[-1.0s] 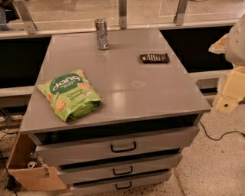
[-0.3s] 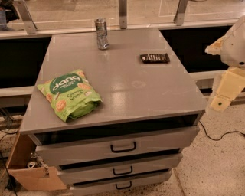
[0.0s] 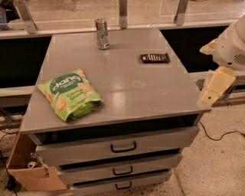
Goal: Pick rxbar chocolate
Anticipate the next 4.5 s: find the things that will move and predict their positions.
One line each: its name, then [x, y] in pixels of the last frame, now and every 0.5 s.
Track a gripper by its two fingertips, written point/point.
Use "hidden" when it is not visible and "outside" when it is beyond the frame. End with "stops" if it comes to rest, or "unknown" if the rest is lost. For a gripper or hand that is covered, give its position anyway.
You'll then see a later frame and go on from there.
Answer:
dark chocolate rxbar: [155, 59] [155, 59] [155, 59] [155, 59] [155, 59] [154, 58] [153, 58] [151, 59] [147, 61] [149, 60]
robot gripper: [202, 106]/[203, 98] [187, 91]/[189, 86] [173, 80]/[176, 76] [162, 74]/[166, 71] [154, 69]/[158, 66] [152, 66]/[156, 64] [151, 62]/[154, 61] [150, 60]/[152, 59] [149, 59]/[151, 59] [151, 54]/[153, 55]

